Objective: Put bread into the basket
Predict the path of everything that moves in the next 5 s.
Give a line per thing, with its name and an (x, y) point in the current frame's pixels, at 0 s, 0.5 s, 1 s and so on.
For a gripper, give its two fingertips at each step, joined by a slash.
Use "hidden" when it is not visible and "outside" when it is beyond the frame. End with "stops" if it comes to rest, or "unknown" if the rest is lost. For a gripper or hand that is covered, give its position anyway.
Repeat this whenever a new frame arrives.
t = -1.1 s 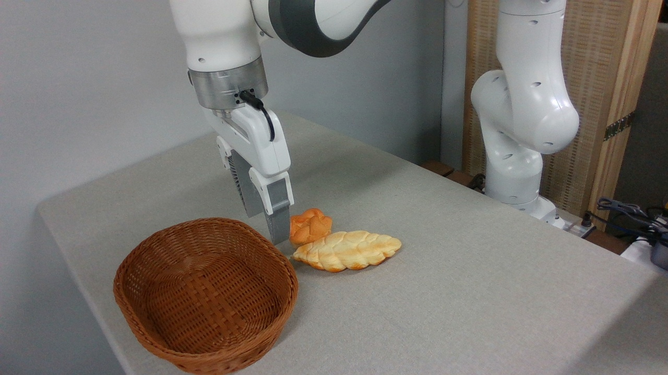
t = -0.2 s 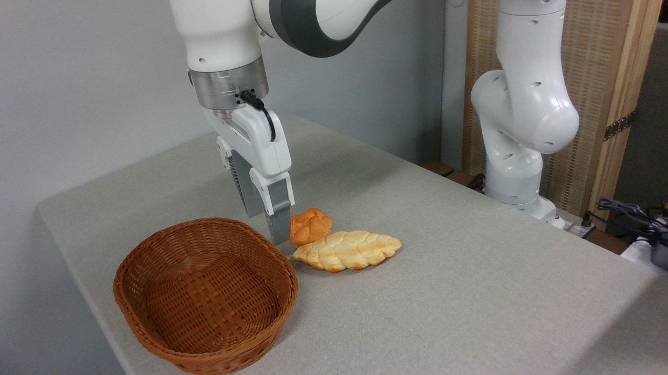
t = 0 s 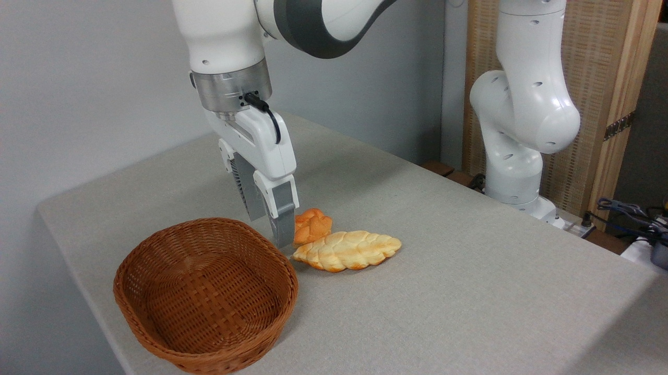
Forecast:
round orange bread roll: (309, 228) (309, 228) (309, 228) (309, 228) (309, 228) (309, 228) (309, 228) (308, 228) (307, 228) (305, 227) (285, 225)
robot gripper: (285, 245)/(258, 217) (289, 249)/(260, 220) (291, 249)/(261, 220) (305, 248)/(277, 221) (309, 244)/(285, 219) (311, 241)/(293, 218) (314, 237)/(300, 216) (312, 233)/(301, 216) (311, 230)/(302, 217) (308, 226)/(302, 217) (291, 223)/(280, 212)

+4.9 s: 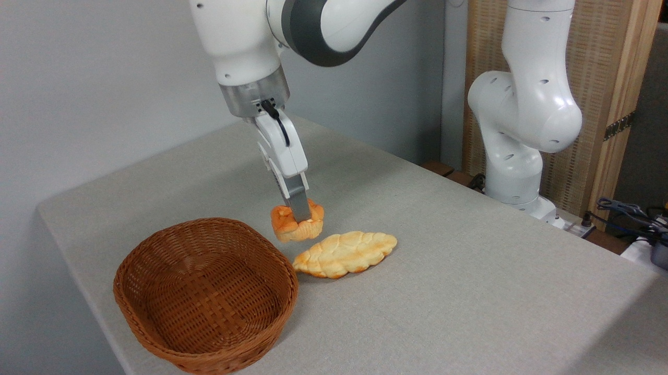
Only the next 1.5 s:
round orange bread roll: (297, 221) (255, 235) (244, 243) (226, 257)
robot gripper: (303, 219)/(293, 209) (263, 234)/(249, 218) (255, 241)/(238, 218) (263, 246)/(242, 217)

